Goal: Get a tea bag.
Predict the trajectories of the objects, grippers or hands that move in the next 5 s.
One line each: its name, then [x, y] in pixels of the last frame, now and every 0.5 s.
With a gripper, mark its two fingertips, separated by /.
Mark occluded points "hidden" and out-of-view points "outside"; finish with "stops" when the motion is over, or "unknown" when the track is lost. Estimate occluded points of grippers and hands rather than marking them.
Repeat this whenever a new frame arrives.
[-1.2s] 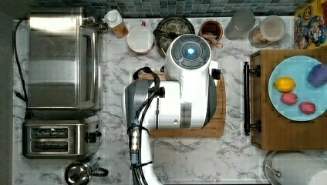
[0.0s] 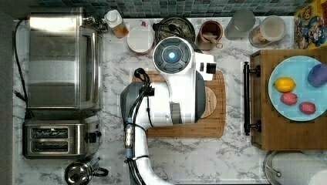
gripper: [185, 76]/[182, 72] [188, 68]/[176, 55] [189, 67]/[173, 49] [185, 48]/[170, 29] [187, 44]/[173, 26] [187, 42]/[172, 24] [175, 40]/[167, 29] [168, 34]/[165, 31] [174, 33]/[172, 29] [179, 29]/[175, 25] [171, 43]/[168, 39]

